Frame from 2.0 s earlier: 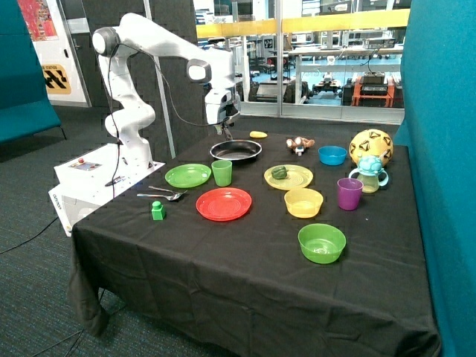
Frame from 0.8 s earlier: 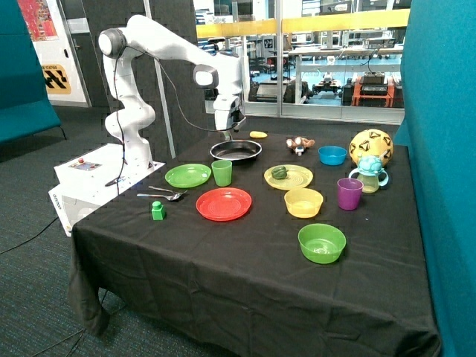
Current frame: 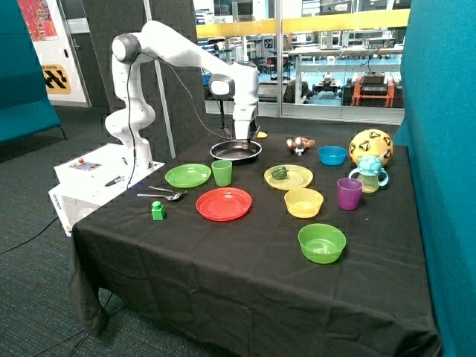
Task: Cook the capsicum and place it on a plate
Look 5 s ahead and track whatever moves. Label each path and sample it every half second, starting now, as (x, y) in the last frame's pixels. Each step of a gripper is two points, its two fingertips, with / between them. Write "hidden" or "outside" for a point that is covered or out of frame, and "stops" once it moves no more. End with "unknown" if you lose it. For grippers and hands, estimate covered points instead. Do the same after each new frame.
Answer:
gripper: (245, 147)/(248, 142) (256, 154)/(258, 147) (263, 160)/(264, 152) (266, 166)/(268, 158) (269, 170)/(271, 162) (275, 172)/(276, 164) (277, 174)/(278, 166) (278, 175)/(279, 167) (280, 177)/(281, 169) stops

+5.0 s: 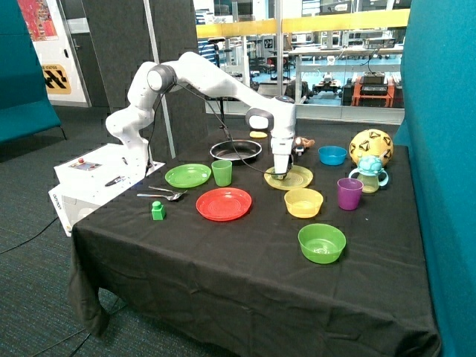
green capsicum: (279, 173) (274, 169) (263, 157) (253, 148) (244, 142) (239, 140) (236, 140) (235, 147) (236, 152) stops
gripper: (281, 177)/(281, 172) (276, 172)/(276, 167) (266, 161)/(265, 156) (255, 151)/(255, 146) (247, 146)/(249, 142) (241, 142)/(243, 139) (238, 144)/(240, 140) (236, 150)/(239, 147) (237, 156)/(239, 152) stops

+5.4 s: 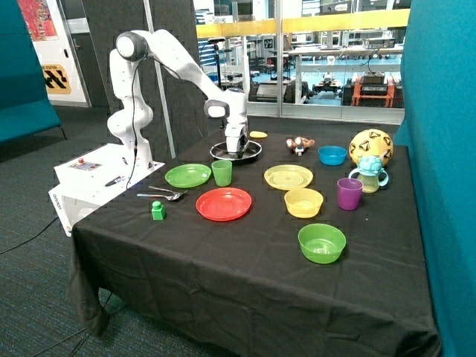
gripper: (238, 158)/(240, 155) (238, 158)/(241, 154) (238, 157)/(240, 154) (238, 157)/(240, 153) (236, 156)/(241, 150) (237, 149)/(240, 142) (235, 142)/(239, 135) (231, 136)/(236, 129) (221, 135)/(229, 128) (212, 136)/(220, 129) (211, 135)/(217, 129)

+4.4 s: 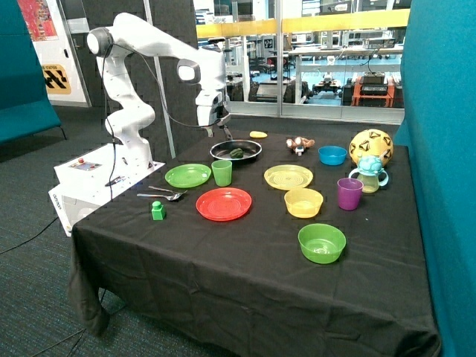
gripper: (213, 136)/(222, 129) (210, 135)/(217, 129) (214, 135)/(218, 128) (220, 134)/(221, 128) (225, 136)/(224, 131) (227, 141)/(226, 135) (229, 146)/(228, 140) (231, 150)/(231, 143) (232, 152)/(233, 145) (234, 153)/(235, 147) (235, 156)/(236, 149)

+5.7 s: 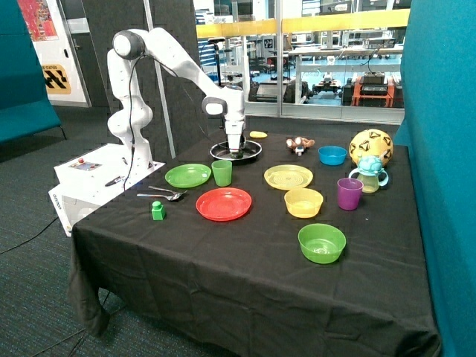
green capsicum: (236, 154) (236, 154) (236, 154) (237, 154) (236, 152) (234, 145) (231, 141) (229, 139) (226, 137) (220, 136) (212, 138)
gripper: (236, 158)/(238, 151) (237, 158)/(238, 153) (238, 159)/(239, 154) (238, 158)/(239, 154) (238, 156)/(238, 152) (236, 149)/(237, 145) (234, 145)/(234, 141) (231, 143)/(232, 139) (229, 139)/(230, 136) (222, 139)/(224, 135) (213, 141)/(216, 137)

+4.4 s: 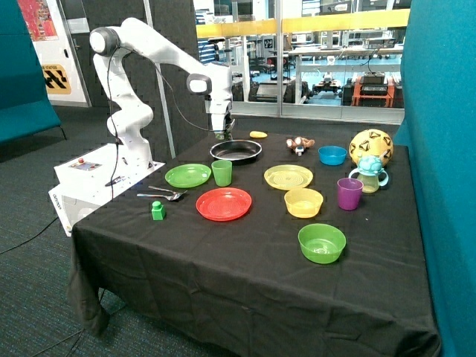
green capsicum: (222, 135) (213, 137) (207, 141) (201, 145) (196, 151) (192, 158) (187, 165) (187, 170) (188, 171) stops
gripper: (224, 138)/(226, 135) (215, 140)/(218, 137) (207, 143)/(211, 140) (200, 149)/(204, 145) (196, 154)/(201, 150) (191, 162)/(197, 157) (185, 169)/(191, 164) (184, 173)/(190, 168) stops

